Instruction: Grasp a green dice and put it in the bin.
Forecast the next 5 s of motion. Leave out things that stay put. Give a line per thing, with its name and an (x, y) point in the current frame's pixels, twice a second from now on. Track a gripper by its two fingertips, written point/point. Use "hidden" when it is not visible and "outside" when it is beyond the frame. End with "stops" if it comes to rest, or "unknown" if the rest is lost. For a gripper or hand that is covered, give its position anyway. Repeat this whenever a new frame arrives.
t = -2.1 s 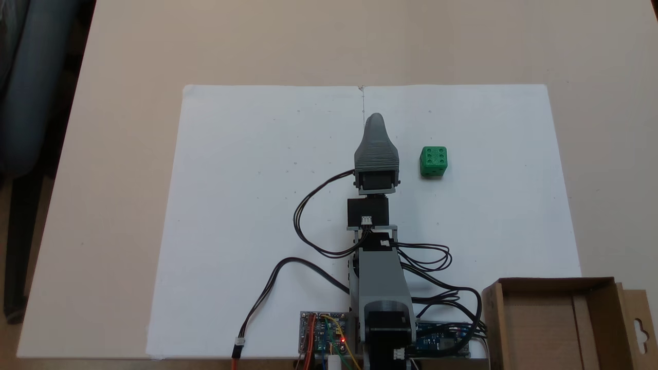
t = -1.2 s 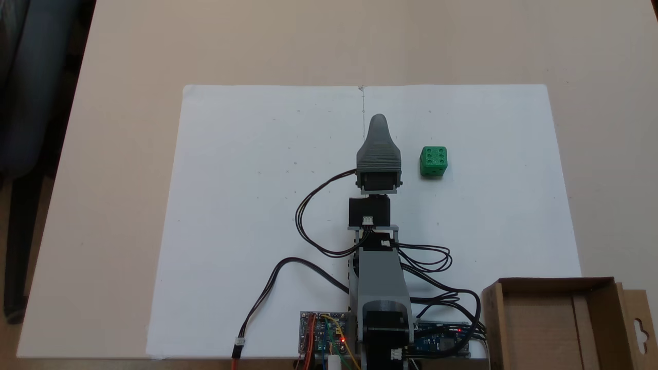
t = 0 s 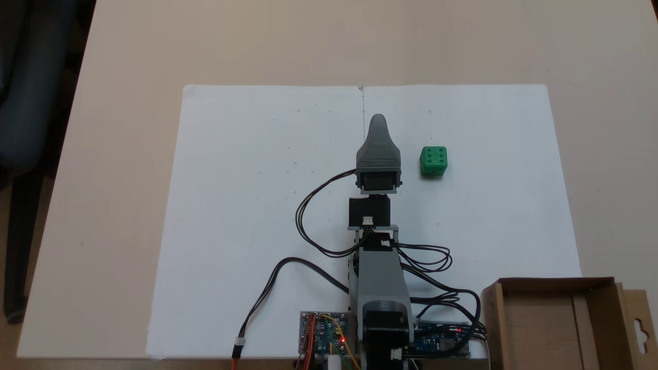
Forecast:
gripper: (379, 130)/(378, 124) (379, 70)/(378, 81) (379, 41)/(377, 74) (367, 79)/(366, 120) (360, 100)/(362, 141) (383, 94)/(380, 134) (398, 99)/(396, 137) (431, 91)/(423, 128) (438, 99)/(435, 134) (438, 97)/(436, 133) (443, 89)/(440, 124)

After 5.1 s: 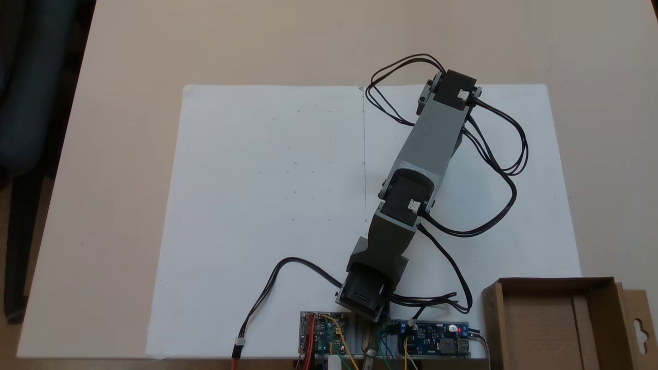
gripper: (442, 91)/(439, 126) (448, 108)/(443, 142) (447, 109)/(446, 143) (444, 115)/(443, 148) (447, 109)/(446, 143) (445, 113)/(445, 146) (443, 120)/(442, 151) (442, 129)/(441, 152) (440, 134)/(440, 150) (431, 118)/(431, 135) (434, 93)/(430, 111)

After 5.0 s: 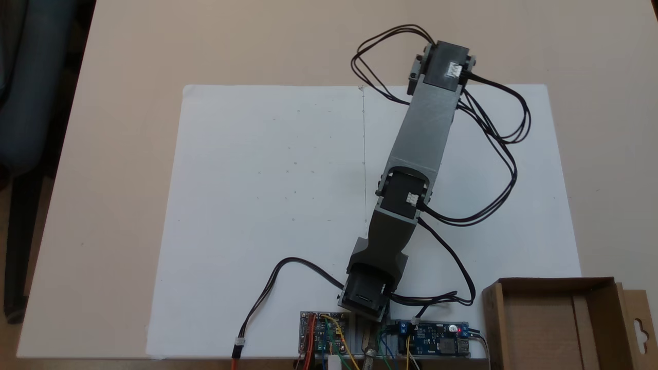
gripper: (434, 93)/(430, 111) (566, 125)/(551, 143) (646, 291)/(619, 295) (651, 316)/(607, 319) outside/(634, 226) (539, 2)/(514, 45) (412, 30)/(405, 69) (385, 54)/(381, 88) (376, 106)/(373, 133) (378, 120)/(375, 137) (382, 122)/(379, 124)

